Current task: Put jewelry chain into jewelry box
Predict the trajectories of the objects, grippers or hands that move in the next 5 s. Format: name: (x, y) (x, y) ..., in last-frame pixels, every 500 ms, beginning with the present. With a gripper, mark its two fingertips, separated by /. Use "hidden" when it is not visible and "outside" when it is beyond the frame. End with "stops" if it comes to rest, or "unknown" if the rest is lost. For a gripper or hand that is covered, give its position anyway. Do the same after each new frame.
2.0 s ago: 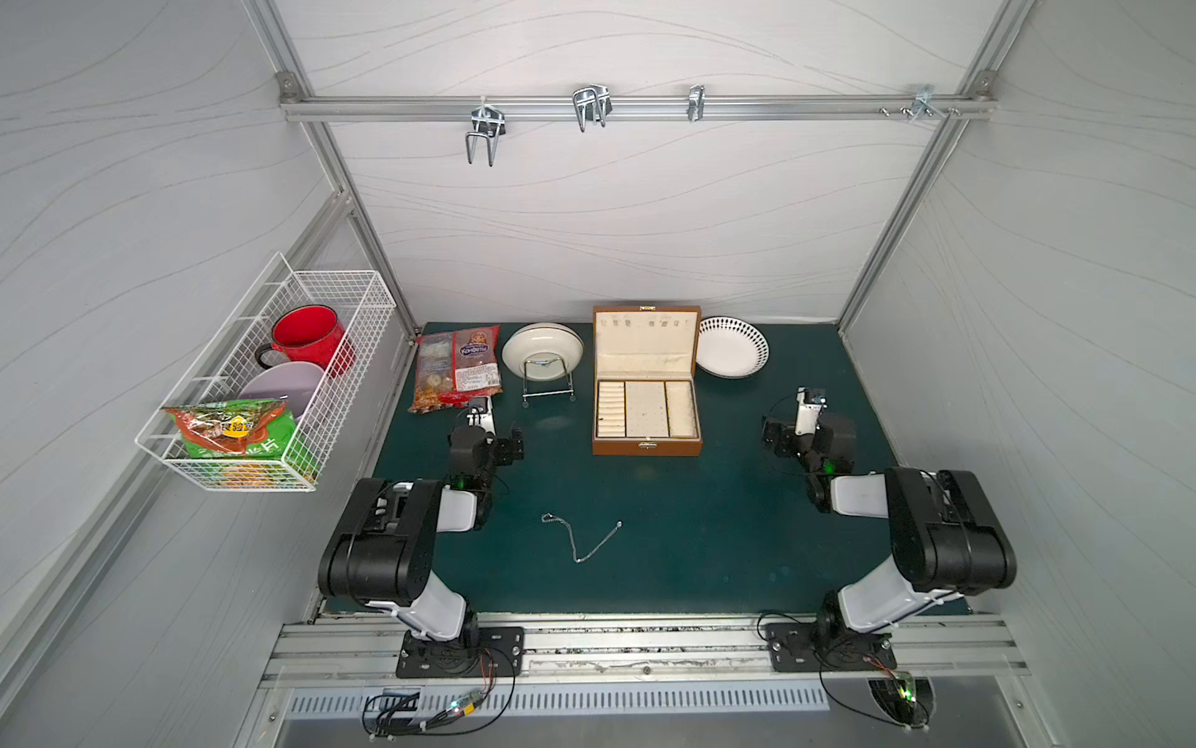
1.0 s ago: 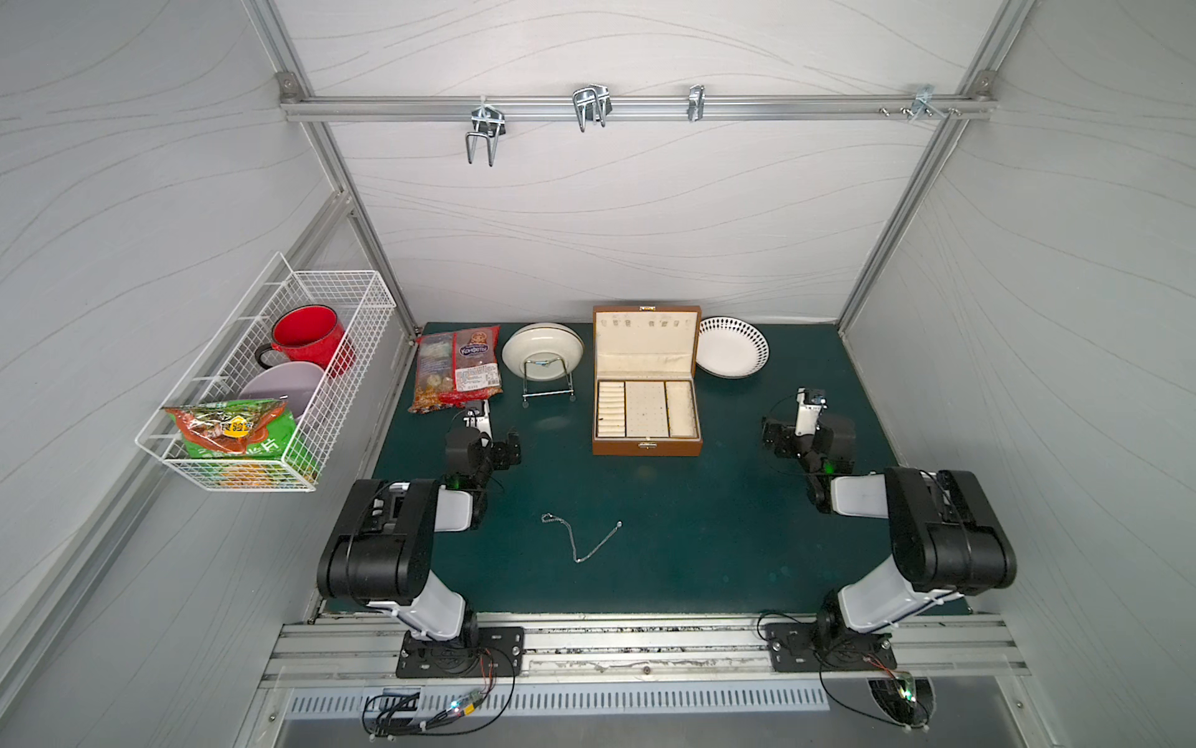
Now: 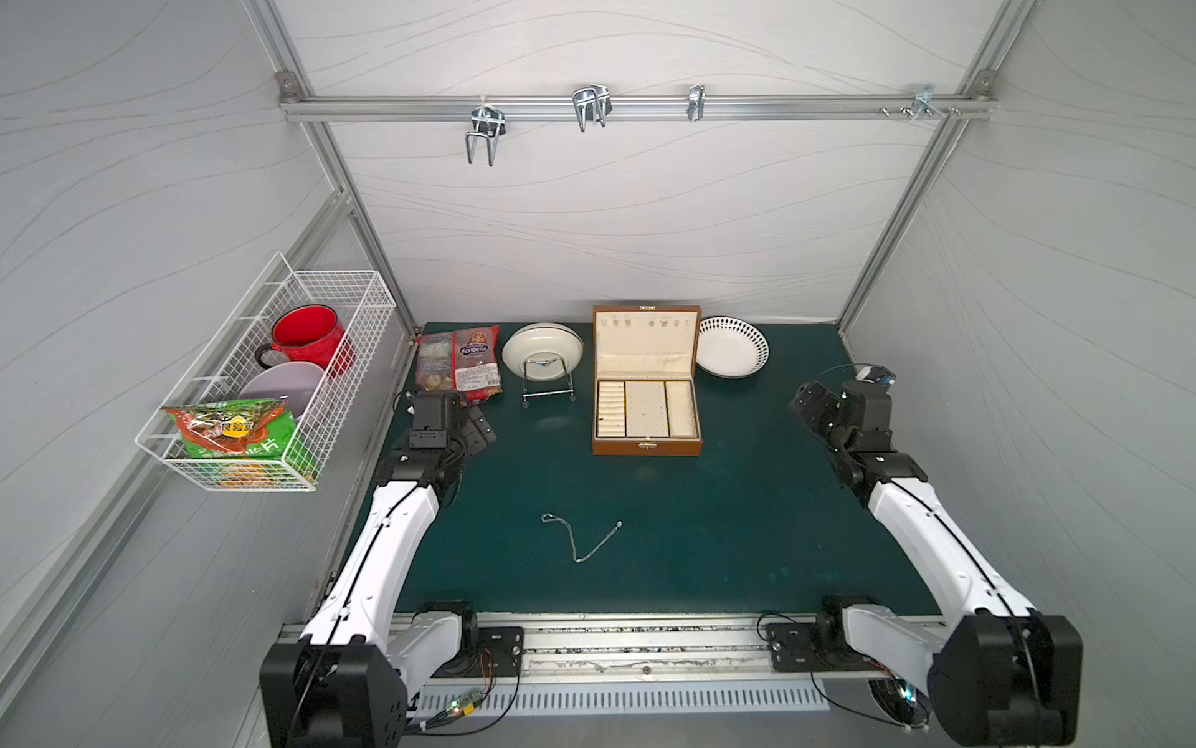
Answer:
silver jewelry chain: (581, 539) (581, 539) (581, 539) (581, 539) (581, 539) (581, 539) (583, 540) (591, 535) (585, 488) (582, 467) (577, 443)
left gripper: (478, 411)/(493, 439) (506, 460)/(524, 474) (534, 508)/(554, 508) (552, 538)/(574, 531) (555, 538)/(572, 532) (555, 540)/(568, 535) (557, 542)/(564, 539) (566, 531)/(572, 527) (579, 475)/(583, 471) (571, 443)/(574, 446) (568, 421)/(570, 427)
right gripper: (804, 387)/(790, 408) (759, 411)/(752, 433) (714, 435)/(713, 458) (688, 449)/(690, 473) (688, 449)/(691, 473) (688, 449)/(691, 473) (688, 449)/(691, 473) (682, 451)/(688, 475) (669, 458)/(678, 481) (630, 461)/(637, 481) (607, 455)/(613, 474)

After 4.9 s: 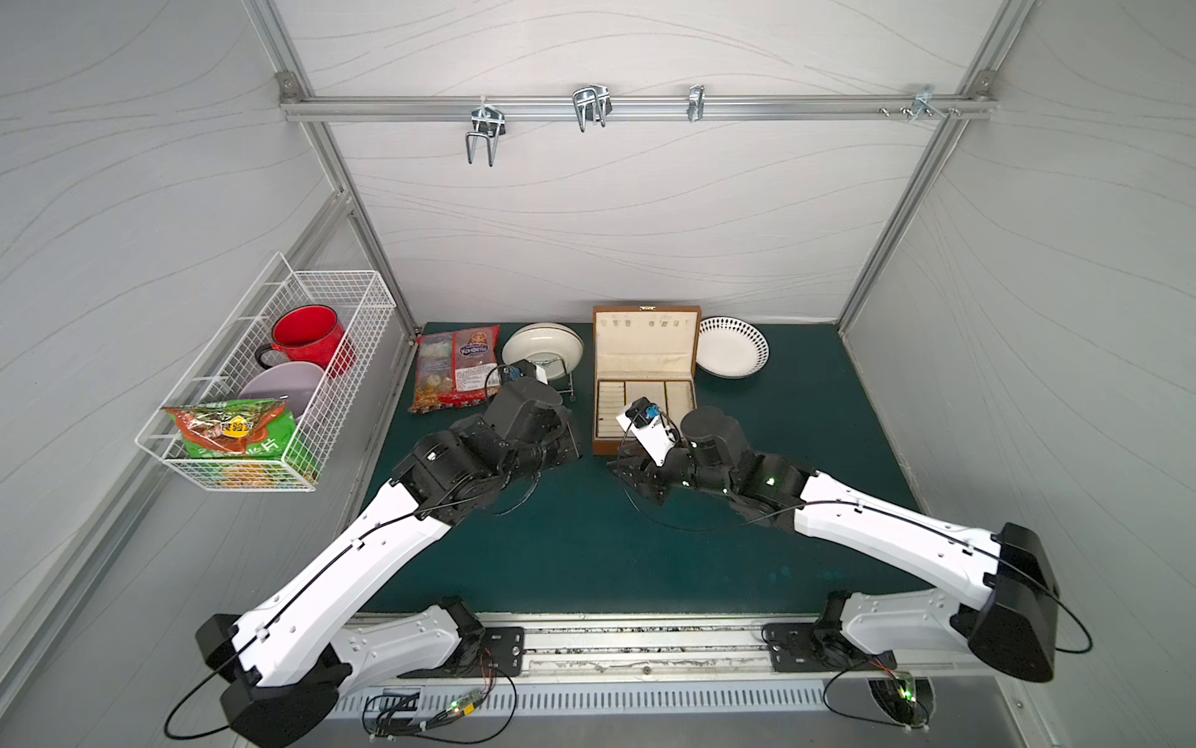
right gripper: (609, 456)/(615, 475) (600, 449)/(605, 469) (589, 449)/(594, 469) (578, 446)/(584, 467) (571, 444)/(576, 465) (565, 443)/(571, 464) stops

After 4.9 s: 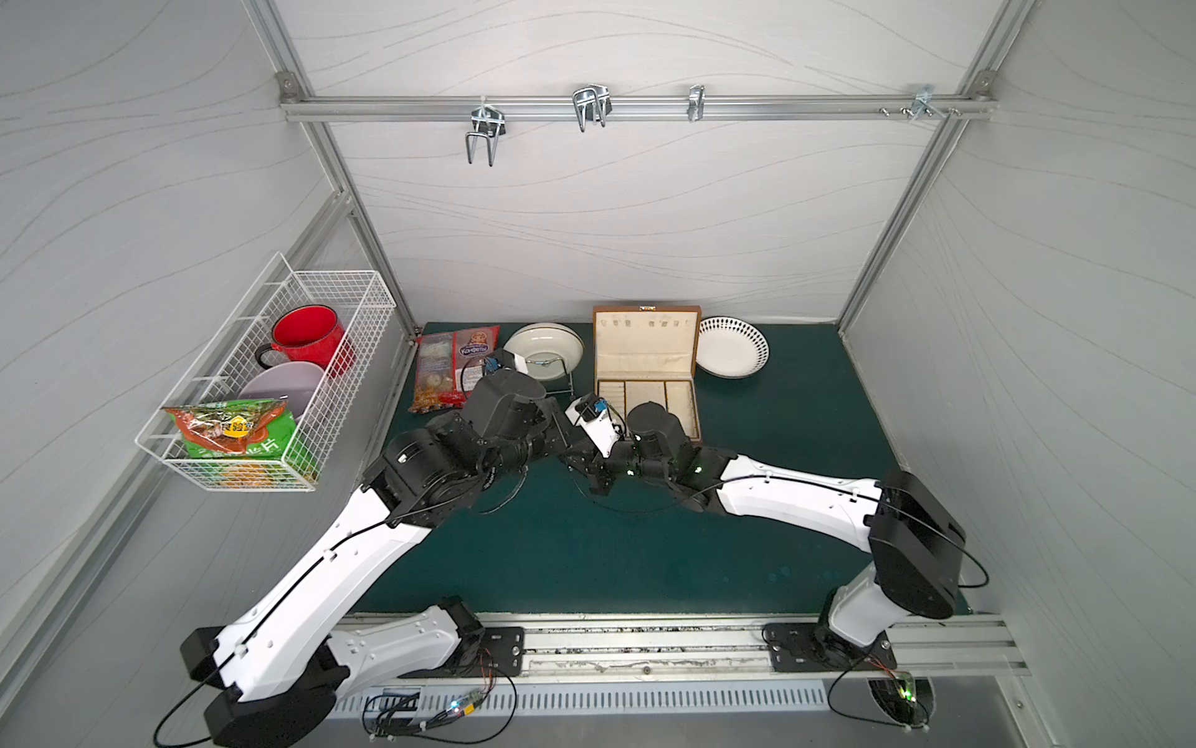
silver jewelry chain: (564, 439) (570, 439) (647, 479) (616, 460) (613, 454) (618, 461) (590, 478) (605, 465) (609, 466) stops
left gripper: (553, 411)/(555, 417) (544, 421)/(548, 428) (548, 443)/(555, 464) (554, 438)/(560, 460) (569, 444)/(574, 466) (588, 453)/(592, 475) (602, 444)/(604, 464) stops
right gripper: (562, 451)/(564, 458) (579, 456)/(579, 462) (589, 458)/(589, 464) (586, 446)/(587, 452) (589, 440)/(591, 445) stops

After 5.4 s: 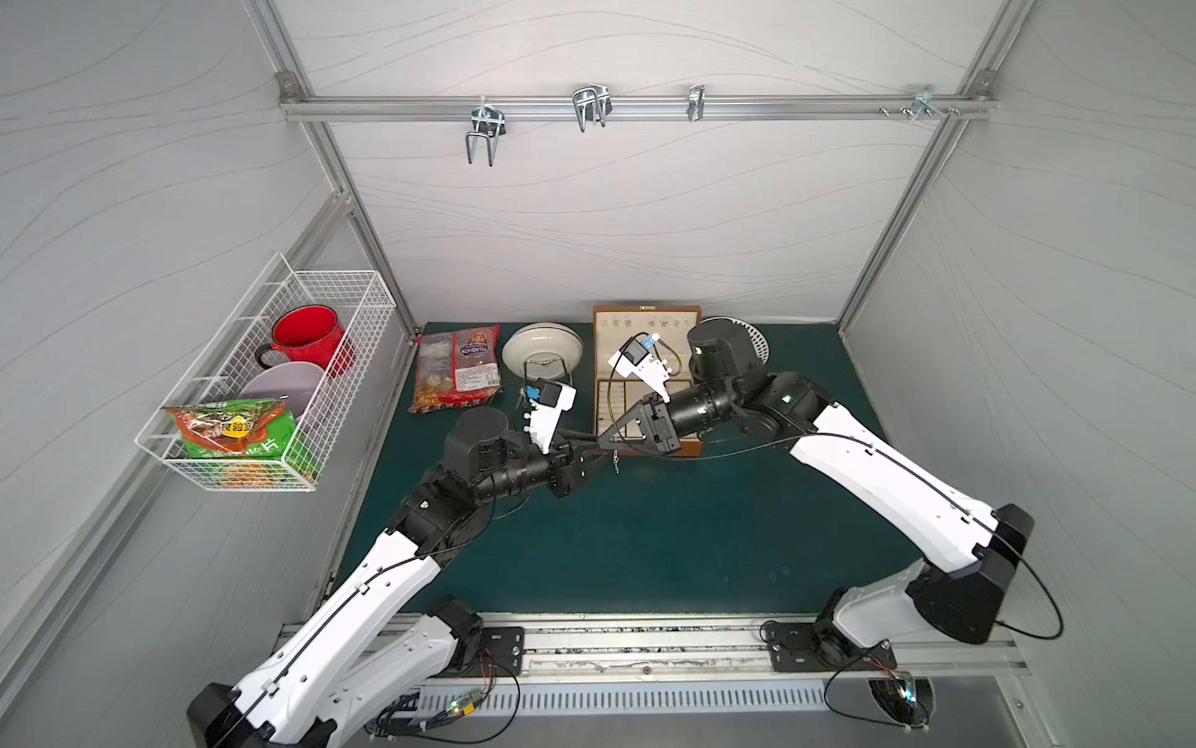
silver jewelry chain: (615, 460) (611, 465) (608, 468) (614, 461) (614, 458) (591, 454) (568, 462) stops
left gripper: (607, 443)/(609, 462) (610, 444)/(610, 461) (613, 445)/(611, 459) (611, 444)/(611, 451) (606, 439)/(606, 444) (592, 436)/(592, 441) (564, 439)/(564, 445) stops
right gripper: (598, 438)/(600, 443) (598, 438)/(600, 443) (598, 438)/(600, 444) (599, 438)/(603, 448) (605, 444)/(610, 458) (609, 458)/(611, 473) (619, 423)/(624, 436) (634, 353)/(641, 370) (617, 353)/(626, 367) (624, 350)/(632, 361) (627, 340)/(633, 355)

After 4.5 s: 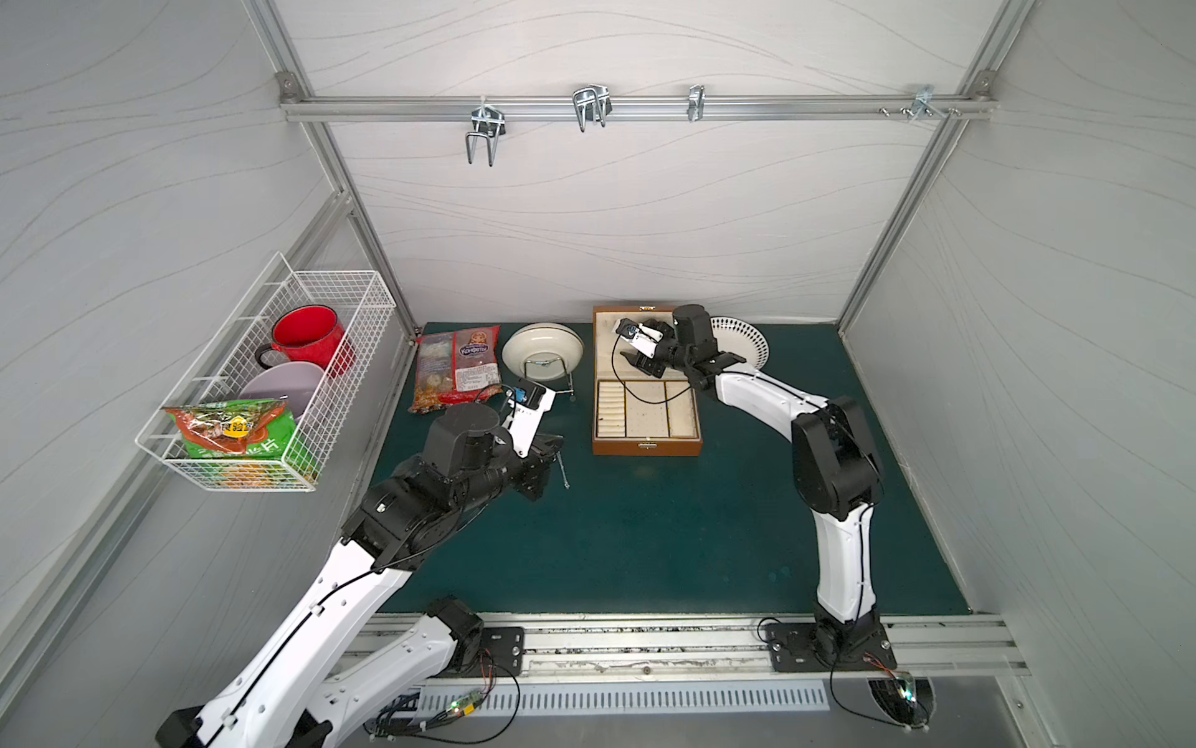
silver jewelry chain: (562, 466) (563, 462) (564, 458) (564, 456) (564, 455) (564, 454) (575, 448) (586, 443) (593, 446) (599, 453) (597, 457)
left gripper: (562, 438)/(562, 443) (563, 435)/(563, 441) (564, 433)/(564, 439) (564, 432)/(564, 438) (564, 432)/(564, 438) (564, 432)/(564, 438) (572, 425)/(572, 431) (580, 418)/(580, 424) (596, 422)/(596, 428) (604, 430)/(604, 436) (605, 430)/(605, 436)
right gripper: (624, 350)/(632, 361) (627, 340)/(633, 355) (630, 331)/(635, 348) (632, 327)/(636, 346) (633, 327)/(636, 347) (634, 327)/(637, 348) (640, 337)/(636, 357) (647, 348)/(635, 367) (635, 408)/(627, 425) (606, 440)/(606, 455) (600, 442)/(602, 456)

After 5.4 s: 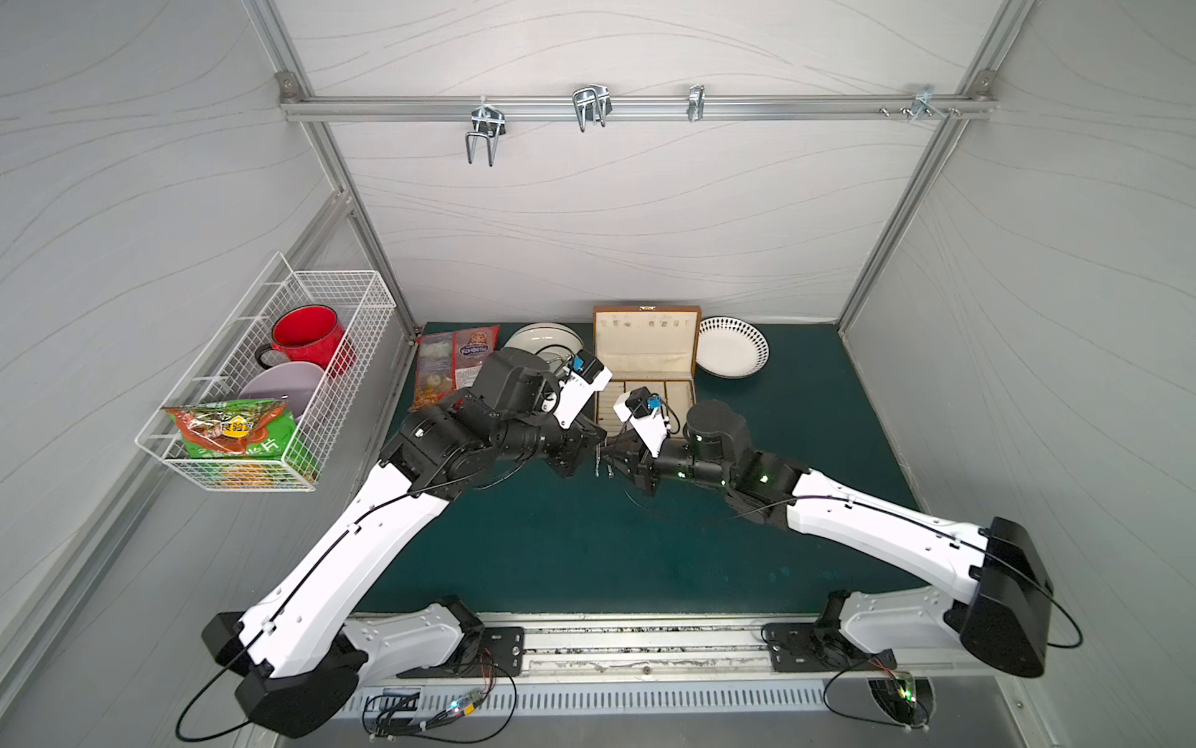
silver jewelry chain: (600, 458) (602, 454) (612, 436) (625, 403) (627, 370) (628, 350) (628, 342) stops
left gripper: (605, 432)/(605, 438) (606, 431)/(606, 436) (608, 419)/(608, 424) (614, 383)/(614, 388) (619, 353)/(619, 359) (622, 331)/(622, 336) (622, 320)/(622, 326) stops
right gripper: (600, 443)/(602, 454) (602, 441)/(602, 447) (614, 421)/(614, 426) (629, 392)/(629, 397) (632, 361)/(632, 367) (634, 339)/(634, 344) (634, 330)/(634, 335) stops

